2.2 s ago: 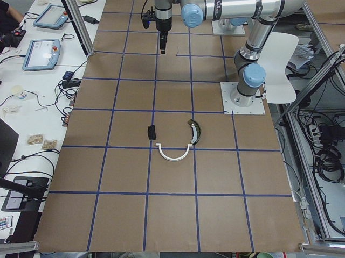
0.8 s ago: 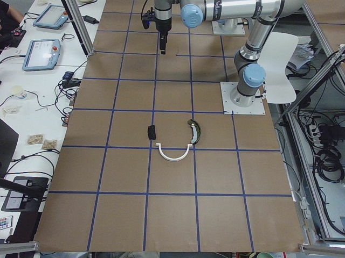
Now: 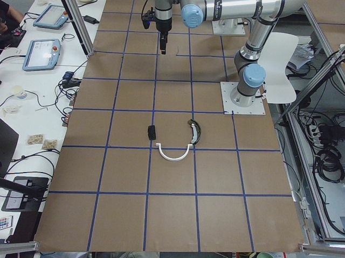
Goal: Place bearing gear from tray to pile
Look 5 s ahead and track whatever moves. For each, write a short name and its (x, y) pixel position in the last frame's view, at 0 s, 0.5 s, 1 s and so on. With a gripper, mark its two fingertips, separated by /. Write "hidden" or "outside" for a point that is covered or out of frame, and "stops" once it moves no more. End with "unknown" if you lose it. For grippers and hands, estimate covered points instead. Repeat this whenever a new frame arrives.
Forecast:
robot's right gripper: outside outside outside outside outside outside (153, 2)/(152, 1) (158, 36)/(157, 34) (166, 55)/(166, 53) (162, 52)/(160, 46) (155, 18)/(151, 10)

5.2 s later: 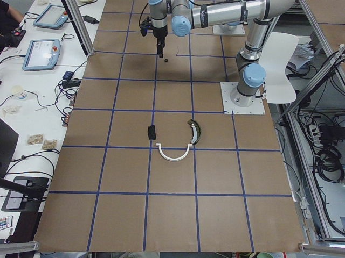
small black bearing gear: (166, 60) (166, 60) (166, 60) (166, 60) (166, 60) (166, 60) (166, 60) (164, 61) (163, 61) (159, 79) (155, 102)
robot's left gripper: (161, 58)/(163, 47) (160, 58)/(163, 49) (162, 61)/(165, 52) (162, 63)/(166, 55) (163, 65)/(166, 57) (163, 65)/(166, 58) (164, 65)/(167, 59) (166, 64)/(167, 62) (164, 63)/(165, 61) (156, 70)/(156, 68) (154, 102)/(154, 99)
robot's right gripper: (156, 4)/outside outside outside outside outside outside outside outside outside outside outside

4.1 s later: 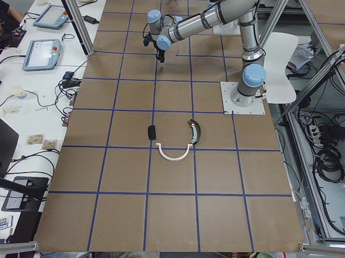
small black bearing gear: (162, 61) (158, 85) (155, 107) (161, 123) (165, 132) (167, 133) stops
small black bearing gear: hidden hidden (163, 2) (165, 26) (166, 42) (167, 51) (168, 59) hidden hidden (168, 59) (168, 59)
robot's left gripper: (163, 63)/(164, 61) (154, 75)/(154, 73) (156, 109)/(156, 106) (165, 130)/(164, 126) (167, 133)/(166, 130) (169, 135)/(169, 131) (170, 137)/(168, 126) (150, 113)/(150, 101) (144, 74)/(146, 65) (155, 64)/(158, 55) (162, 64)/(165, 55)
robot's right gripper: outside outside (165, 2)/(162, 1) (163, 26)/(161, 24) (169, 51)/(168, 48) (167, 57)/(165, 54) (154, 33)/(153, 26) outside outside outside outside

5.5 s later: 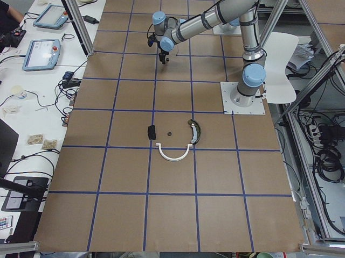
small black bearing gear: (168, 59) (168, 59) (166, 60) (162, 61) (160, 71) (160, 93) (159, 115) (161, 128) (165, 128) (169, 127) (169, 127)
robot's left gripper: (165, 64)/(168, 55) (166, 64)/(169, 57) (167, 64)/(169, 59) (166, 62)/(167, 60) (153, 70)/(153, 68) (144, 98)/(145, 95) (153, 123)/(154, 120) (163, 130)/(163, 127) (166, 131)/(167, 127) (169, 131)/(169, 128) (169, 133)/(170, 126)

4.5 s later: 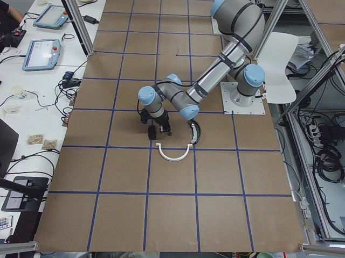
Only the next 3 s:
robot's left gripper: (169, 131)/(169, 128) (169, 133)/(170, 126) (165, 134)/(167, 122) (152, 118)/(153, 105) (146, 77)/(147, 65) (154, 50)/(157, 39) (160, 50)/(163, 38)

